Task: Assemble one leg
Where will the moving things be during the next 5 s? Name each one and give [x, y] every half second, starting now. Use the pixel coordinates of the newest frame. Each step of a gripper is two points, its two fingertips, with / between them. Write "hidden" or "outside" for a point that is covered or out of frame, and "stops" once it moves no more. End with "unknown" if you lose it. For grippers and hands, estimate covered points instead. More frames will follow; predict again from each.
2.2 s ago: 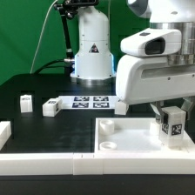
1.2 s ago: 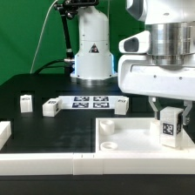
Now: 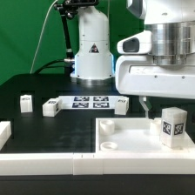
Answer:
gripper: [155, 118]/[191, 122] [154, 121]/[192, 119] [156, 123]/[187, 117] [164, 121]/[179, 119] [163, 121]/[180, 120] [164, 119]/[178, 122] [165, 119]/[177, 123] [155, 119]/[189, 124] [155, 120]/[193, 120] [159, 122]/[187, 119] [165, 121]/[180, 120]

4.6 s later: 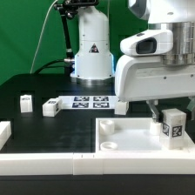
gripper: [159, 122]/[186, 119] [164, 121]/[181, 120] [165, 119]/[180, 122] [167, 119]/[178, 123] [160, 117]/[187, 126] [155, 120]/[192, 123] [155, 122]/[192, 121] [163, 122]/[183, 121] [164, 122]/[181, 122] [165, 120]/[179, 123] [168, 120]/[178, 124]

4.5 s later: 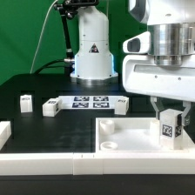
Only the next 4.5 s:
white table leg with tags: [171, 129] [172, 129] [172, 129] [172, 129] [172, 129] [172, 129] [171, 129] [169, 129] [156, 129] [154, 129]
white square tabletop: [143, 139] [143, 139] [143, 139] [143, 139] [143, 139] [142, 139] [141, 138] [139, 138] [126, 136] [125, 136]
gripper: [165, 120]/[179, 123] [168, 120]/[178, 124] [161, 119]/[186, 126] [155, 121]/[191, 125] [154, 123]/[191, 122] [156, 125]/[183, 122] [162, 124]/[177, 122] [164, 123]/[180, 124] [149, 122]/[164, 125] [141, 120]/[169, 127]

